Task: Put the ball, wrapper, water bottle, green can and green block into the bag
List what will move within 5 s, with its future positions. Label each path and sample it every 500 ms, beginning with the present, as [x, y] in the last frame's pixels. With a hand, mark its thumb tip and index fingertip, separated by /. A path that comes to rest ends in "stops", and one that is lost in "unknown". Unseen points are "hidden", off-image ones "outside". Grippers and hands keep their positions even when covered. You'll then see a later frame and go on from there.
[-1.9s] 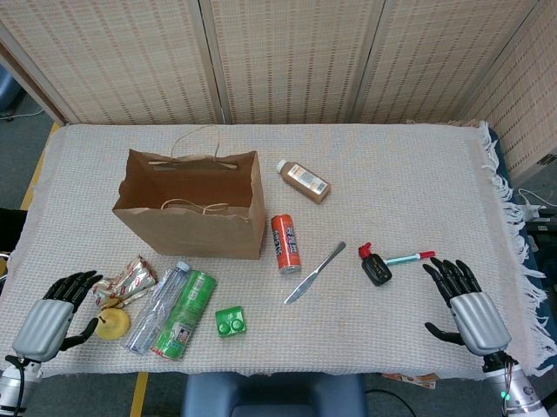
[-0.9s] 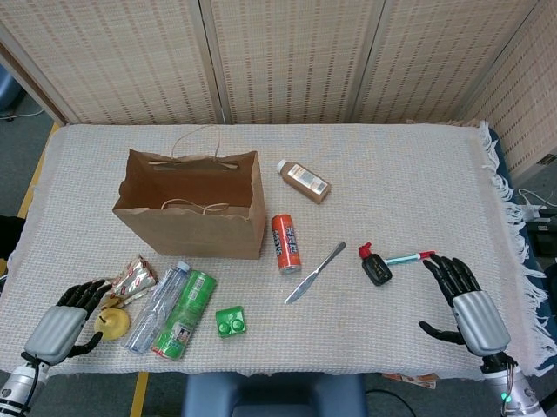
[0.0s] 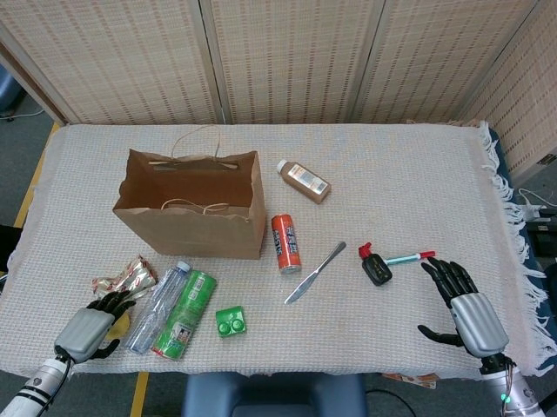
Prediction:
yellow pear-like ball: [111, 324] [112, 326] [112, 307] [102, 247] [131, 164] [201, 187] hidden [236, 217] stops
left robot hand: [118, 341]/[134, 302] [119, 337]/[130, 310] [119, 317]/[126, 293] [113, 257]/[113, 232] [145, 172]/[141, 145] [211, 198]/[215, 169] [204, 192]/[202, 139] [131, 221]/[125, 170] [116, 273]/[115, 227] [131, 298]/[134, 255] [132, 297]/[134, 255]

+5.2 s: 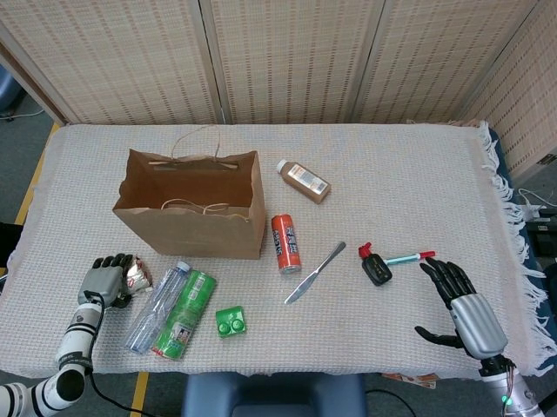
shiny foil snack wrapper: [125, 281] [120, 256] [106, 190] [167, 164] [167, 140] [171, 150] [191, 177] [218, 214] stops
brown paper bag: [194, 203] [194, 203] [197, 202] [215, 203] [206, 201] [192, 203] stops
left robot hand: [130, 297]/[132, 256] [120, 265]/[116, 236] [111, 193]/[95, 166] [167, 175]/[161, 136] [165, 151]/[160, 110] [166, 161]/[166, 123] [184, 182]/[185, 144] [175, 183]/[172, 132] [109, 207]/[114, 190] [105, 263]/[123, 249] [133, 307]/[154, 294]

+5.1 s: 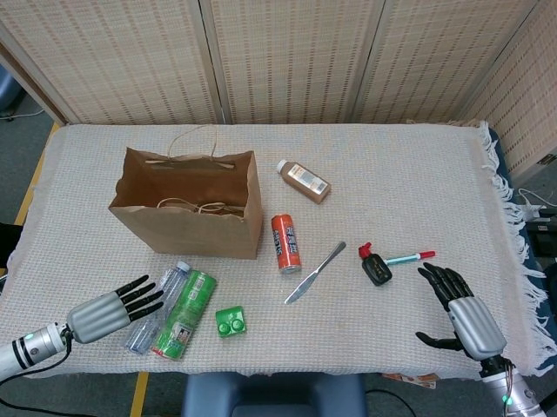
clear water bottle: [157, 309] [160, 306] [152, 295] [151, 301] [107, 269] [77, 198] [88, 170] [128, 180] [159, 194] [183, 203] [214, 221]
left robot hand: [142, 317]/[163, 304] [158, 325]/[178, 314] [153, 312]/[172, 296] [146, 320]/[166, 308] [106, 288]/[126, 273] [89, 222]/[84, 180] [109, 185]/[93, 141] [147, 190]/[138, 153] [172, 210]/[164, 166] [184, 219]/[174, 169] [147, 189]/[154, 166]

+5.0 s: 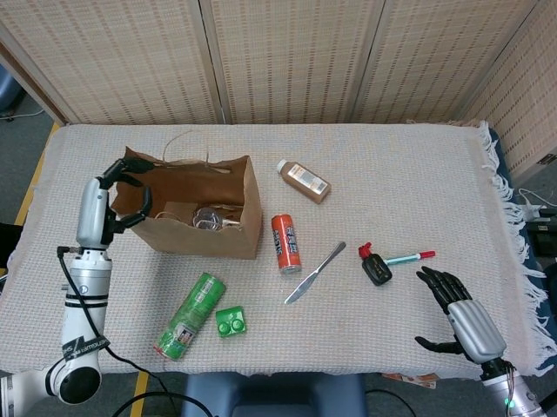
green can with red lid: [190, 316] [190, 316] [190, 316] [190, 317] [193, 317] [190, 315] [185, 316] [150, 284] [104, 233] [79, 178] [120, 179]
left robot hand: [147, 189]/[154, 166] [101, 208]/[108, 197] [114, 266]/[127, 255] [175, 330]/[196, 324] [190, 334]/[212, 331] [187, 329]/[210, 323] [184, 329]/[205, 325] [148, 301]/[169, 288] [108, 250]/[126, 228] [88, 216]/[94, 162] [123, 220]/[129, 156]

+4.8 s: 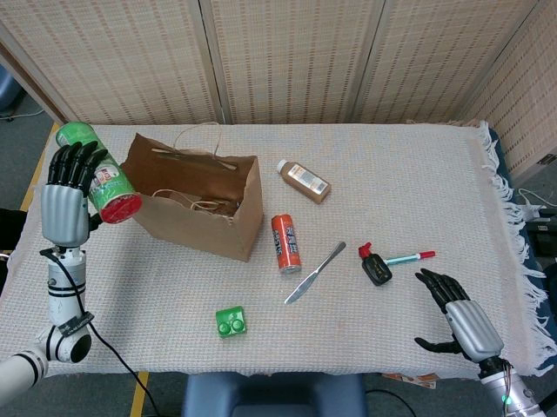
green can with red lid: [98, 172] [152, 189] [176, 197] [184, 199] [186, 193] [210, 216] [205, 215] stops
left robot hand: [103, 216]/[107, 152] [152, 226]/[162, 162] [172, 231]/[187, 172] [187, 222]/[183, 160] [193, 214]/[185, 161] [211, 199]/[201, 146] [170, 180]/[178, 152] [108, 227]/[117, 228] [150, 333]/[173, 296] [191, 362]/[223, 332] [206, 349]/[239, 318]

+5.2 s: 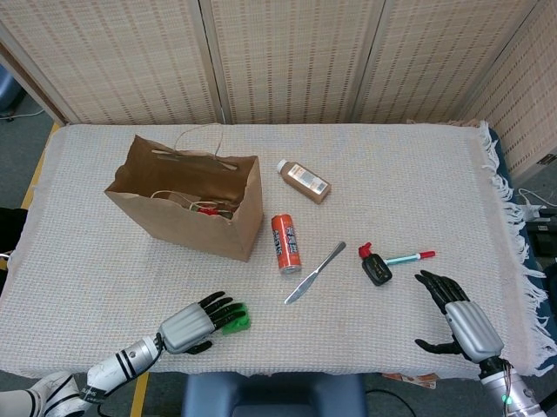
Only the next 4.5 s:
green toy block: [234, 319] [231, 323] [231, 323] [226, 322] [190, 288] [102, 224] [77, 177] [136, 162] [196, 190] [204, 198]
left robot hand: [211, 343]/[245, 313] [219, 339]/[251, 310] [220, 341]/[253, 313] [215, 332]/[243, 309] [181, 299]/[203, 270] [103, 239]/[100, 205] [89, 193]/[67, 157] [146, 180]/[130, 140] [188, 193]/[179, 143] [150, 194]/[154, 178]

